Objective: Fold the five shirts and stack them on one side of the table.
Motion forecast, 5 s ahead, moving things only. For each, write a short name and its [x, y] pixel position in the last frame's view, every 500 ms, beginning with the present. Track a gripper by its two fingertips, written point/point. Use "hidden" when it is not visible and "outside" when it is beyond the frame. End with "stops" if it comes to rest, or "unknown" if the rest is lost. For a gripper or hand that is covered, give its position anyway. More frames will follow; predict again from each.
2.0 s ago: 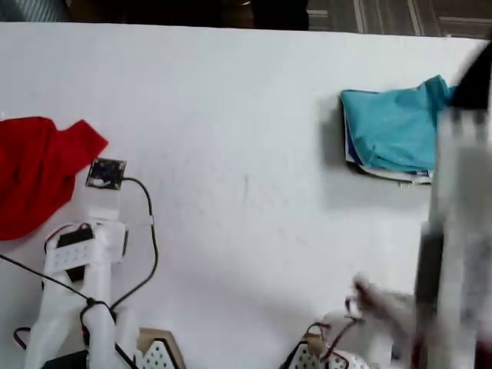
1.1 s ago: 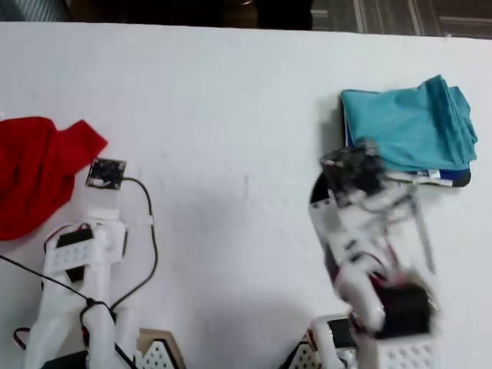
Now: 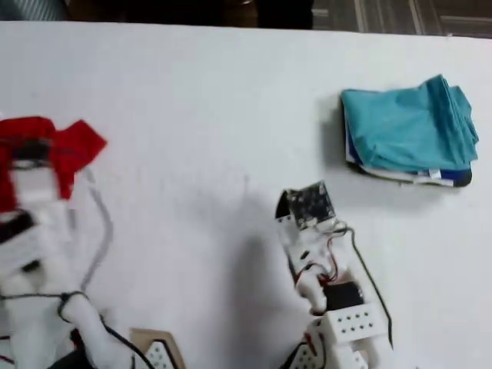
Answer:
red shirt: [32, 172] [32, 172] [32, 172] [32, 172] [36, 169] [66, 166] [116, 174] [142, 197] [150, 207] stops
left gripper: [40, 209]/[55, 204] [1, 188]/[21, 178] [1, 173]/[18, 161] [5, 171]/[14, 165] [18, 136]/[25, 133] [102, 112]/[111, 112] [178, 133]/[188, 137] [133, 135]/[150, 138] [117, 147]/[148, 155] [129, 156]/[161, 167] [127, 154]/[156, 163]
right gripper: [285, 191]/[294, 188] [274, 192]/[283, 191] [274, 192]/[283, 191] [273, 193]/[281, 191] [268, 194]/[276, 192] [272, 192]/[281, 191] [279, 191]/[287, 189] stops

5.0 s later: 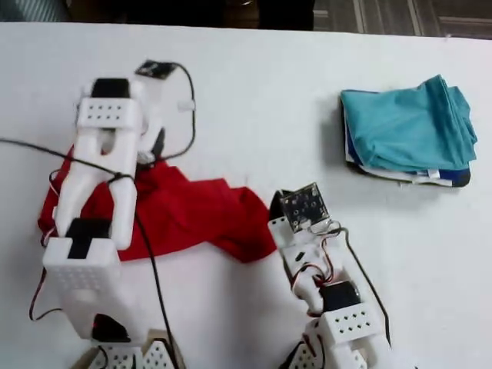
red shirt: [146, 207] [146, 207] [146, 207] [155, 183] [165, 160] [144, 164] [129, 170] [121, 168] [121, 168] [128, 164] [161, 140]
left gripper: [127, 154]/[156, 163] [134, 165]/[171, 169] [148, 169]/[156, 171] [131, 112]/[140, 115] [114, 55]/[125, 58] [67, 67]/[77, 68] [24, 82]/[33, 81] [0, 90]/[8, 88] [0, 91]/[8, 88] [5, 108]/[14, 105] [11, 115]/[20, 113]
right gripper: [277, 191]/[285, 189] [277, 191]/[285, 189] [277, 191]/[285, 189] [278, 191]/[286, 189] [278, 191]/[287, 189] [278, 192]/[299, 186] [250, 205]/[277, 191] [171, 238]/[191, 211] [161, 241]/[176, 219] [192, 180]/[199, 171] [261, 102]/[268, 96]

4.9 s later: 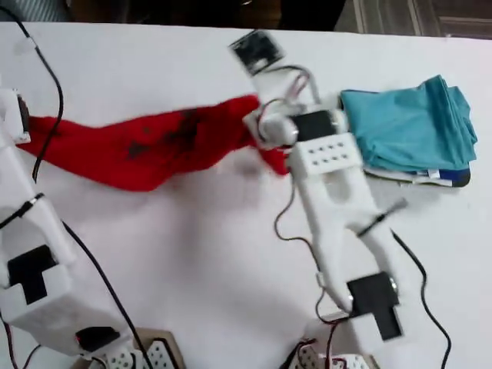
red shirt: [157, 145] [175, 124] [192, 181] [196, 180] [197, 176] [197, 175] [194, 176] [189, 177] [186, 178] [186, 176] [185, 171]
left gripper: [13, 123]/[22, 121] [5, 83]/[15, 85] [11, 131]/[22, 133] [50, 139]/[59, 139] [60, 138]/[68, 138] [59, 140]/[67, 140] [51, 151]/[59, 150] [44, 168]/[52, 165] [41, 174]/[49, 170] stops
right gripper: [252, 108]/[259, 103] [295, 78]/[304, 69] [323, 120]/[334, 108] [279, 110]/[288, 104] [289, 124]/[310, 116] [241, 160]/[265, 143] [187, 230]/[205, 206] [164, 266]/[181, 240] [162, 272]/[176, 250] [169, 260]/[179, 245] [184, 237]/[190, 229]

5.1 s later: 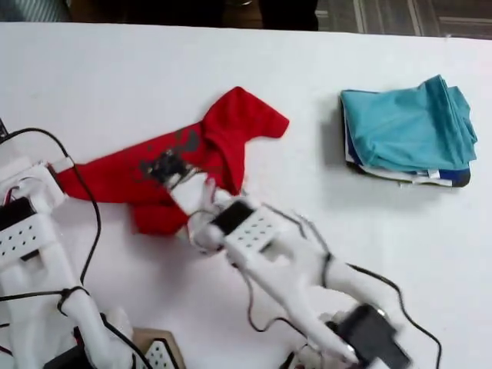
red shirt: [185, 170] [192, 159] [224, 165] [269, 181] [275, 182] [272, 185] [258, 185] [228, 187] stops
left gripper: [41, 175]/[48, 171] [56, 161]/[64, 159] [101, 168]/[109, 171] [161, 195]/[168, 203] [214, 213]/[219, 229] [229, 208]/[243, 232] [191, 211]/[197, 216] [149, 188]/[158, 198] [164, 197]/[184, 223] [166, 242]/[188, 267] [168, 251]/[184, 268]
right gripper: [187, 233]/[192, 226] [258, 158]/[266, 153] [317, 115]/[327, 107] [360, 91]/[374, 79] [361, 103]/[372, 96] [367, 107]/[377, 101] [337, 141]/[346, 136] [311, 160]/[319, 156] stops

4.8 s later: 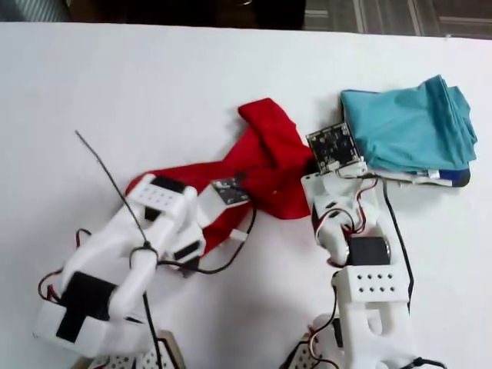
red shirt: [228, 188] [228, 188] [232, 172] [232, 147] [223, 134] [218, 158] [248, 177] [237, 170] [226, 163] [221, 164] [220, 170]
left gripper: [165, 251]/[186, 275] [174, 252]/[180, 258] [154, 204]/[161, 210] [96, 154]/[102, 161] [38, 141]/[45, 153] [4, 138]/[17, 150] [2, 140]/[15, 149] [29, 115]/[40, 120] [55, 89]/[65, 91] [73, 86]/[82, 87] [85, 98]/[93, 100]
right gripper: [311, 161]/[319, 157] [311, 161]/[319, 157] [316, 146]/[325, 140] [346, 86]/[359, 75] [396, 45]/[414, 30] [413, 45]/[430, 32] [474, 135]/[490, 120] [431, 103]/[446, 89] [387, 71]/[400, 59] [348, 63]/[359, 53] [311, 69]/[321, 64]

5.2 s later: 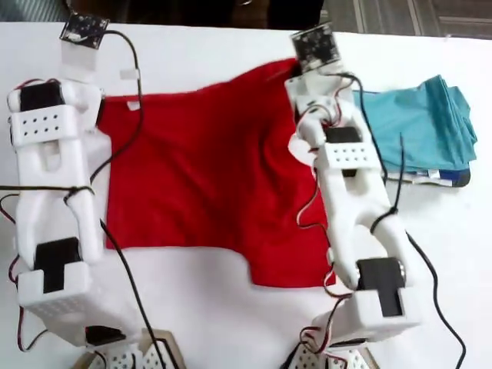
red shirt: [220, 172] [220, 192] [223, 200] stops
left gripper: [90, 102]/[98, 105] [101, 158]/[108, 161] [105, 198]/[112, 201] [105, 199]/[113, 202] [105, 200]/[113, 203] [104, 200]/[112, 203] [97, 201]/[105, 204] stops
right gripper: [297, 72]/[305, 68] [281, 153]/[288, 150] [292, 202]/[300, 199] [291, 226]/[310, 220] [295, 222]/[319, 215] [274, 237]/[298, 225] [266, 238]/[290, 225] [271, 241]/[294, 229] [269, 236]/[292, 223] [268, 233]/[289, 222] [275, 226]/[284, 221]

